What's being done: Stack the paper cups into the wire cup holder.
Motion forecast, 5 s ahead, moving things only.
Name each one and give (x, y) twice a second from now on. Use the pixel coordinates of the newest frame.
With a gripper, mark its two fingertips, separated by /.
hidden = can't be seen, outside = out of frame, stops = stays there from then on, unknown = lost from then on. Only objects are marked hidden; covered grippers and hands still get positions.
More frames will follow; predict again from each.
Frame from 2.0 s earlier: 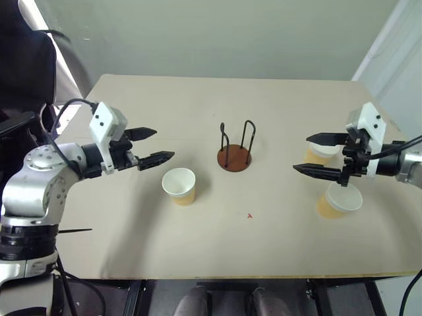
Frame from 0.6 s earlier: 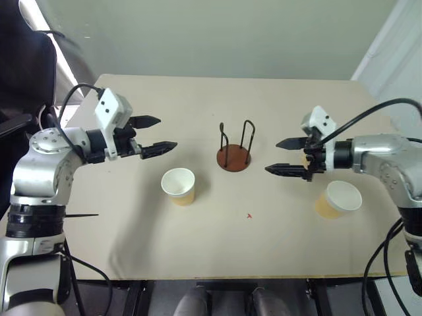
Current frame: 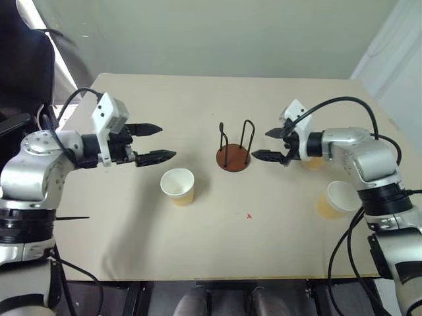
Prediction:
wire cup holder with wooden base: (235, 149) (235, 149) (242, 154) (249, 159) (252, 171) (253, 191) (250, 199) stops
left gripper: (163, 129)/(177, 153) (164, 134)/(175, 157) (170, 135)/(180, 160) (176, 137)/(184, 164) (191, 141)/(194, 171) (206, 155)/(205, 186) (207, 155)/(206, 187) (206, 151)/(205, 184) (206, 149)/(206, 182) (207, 147)/(207, 180) (206, 146)/(207, 178)
right gripper: (264, 134)/(251, 153) (258, 132)/(244, 151) (261, 140)/(251, 153) (264, 148)/(259, 155) (266, 162)/(264, 166) (266, 182)/(264, 186) (262, 186)/(260, 194) (269, 183)/(264, 207) (295, 162)/(291, 192) (310, 130)/(300, 161) (318, 134)/(310, 162)

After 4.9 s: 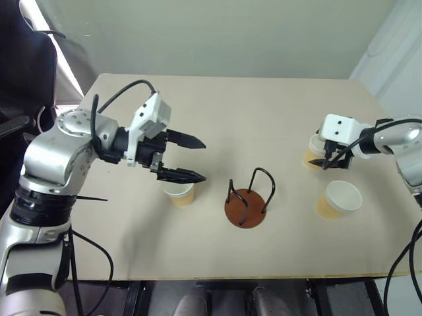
yellow and white paper cup: (320, 151) (320, 151) (322, 148) (313, 141) (290, 138) (271, 161) (267, 175) (251, 194) stops
left gripper: (206, 146)/(206, 178) (206, 145)/(207, 178) (205, 145)/(206, 176) (204, 146)/(205, 178) (198, 151)/(195, 185) (197, 152)/(194, 186) (198, 152)/(196, 186) (200, 151)/(197, 185) (202, 153)/(199, 186) stops
right gripper: (316, 132)/(308, 161) (324, 140)/(318, 165) (319, 152)/(316, 157) (313, 145)/(309, 152) (297, 143)/(289, 154) (280, 167)/(272, 178) (273, 180)/(267, 191) (258, 172)/(263, 201) (298, 175)/(295, 198) (310, 184)/(307, 205) (323, 192)/(320, 211)

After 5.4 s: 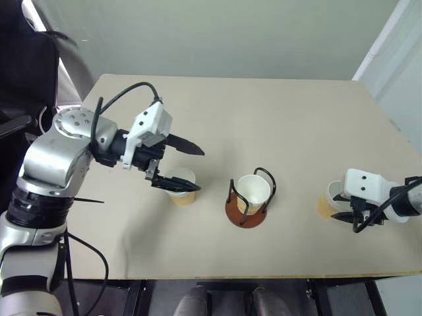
yellow and white paper cup: (340, 199) (322, 169) (300, 131) (278, 146) (269, 164) (258, 183) (255, 190) stops
left gripper: (204, 155)/(201, 188) (205, 153)/(201, 187) (205, 151)/(202, 185) (205, 150)/(202, 184) (206, 150)/(202, 183) (206, 150)/(202, 183) (191, 153)/(187, 188) (166, 165)/(161, 199) (173, 170)/(166, 203) (176, 176)/(167, 208) (171, 185)/(168, 201)
right gripper: (332, 199)/(330, 216) (320, 174)/(316, 185) (304, 141)/(298, 151) (283, 157)/(279, 166) (274, 175)/(272, 183) (261, 186)/(264, 198) (264, 135)/(263, 159) (274, 132)/(272, 156) (280, 136)/(279, 159) (284, 136)/(283, 160) (285, 138)/(283, 161)

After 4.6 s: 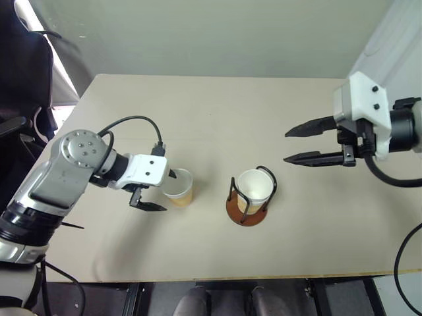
yellow and white paper cup: (177, 187) (172, 183) (174, 178) (184, 157) (225, 137) (256, 142) (265, 154) (262, 161) (258, 166) (260, 175) (259, 183)
left gripper: (177, 178)/(167, 209) (169, 187)/(168, 198) (171, 183)/(172, 190) (180, 160)/(182, 168) (217, 138)/(220, 149) (246, 142)/(248, 154) (255, 153)/(255, 166) (253, 162)/(252, 173) (249, 168)/(248, 178) (253, 175)/(247, 183) (260, 150)/(245, 173)
right gripper: (285, 136)/(283, 159) (285, 138)/(283, 162) (284, 146)/(284, 170) (290, 157)/(292, 180) (290, 160)/(291, 183) (295, 164)/(295, 187) (310, 163)/(309, 189) (326, 148)/(321, 184) (333, 134)/(326, 176) (333, 131)/(325, 173) (332, 128)/(321, 170)

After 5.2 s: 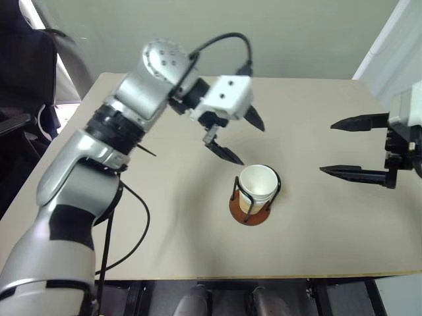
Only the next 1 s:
left gripper: (264, 131)/(244, 165) (174, 101)/(194, 123) (92, 160)/(115, 151)
right gripper: (330, 127)/(319, 169) (330, 128)/(307, 141) (367, 159)/(343, 151)

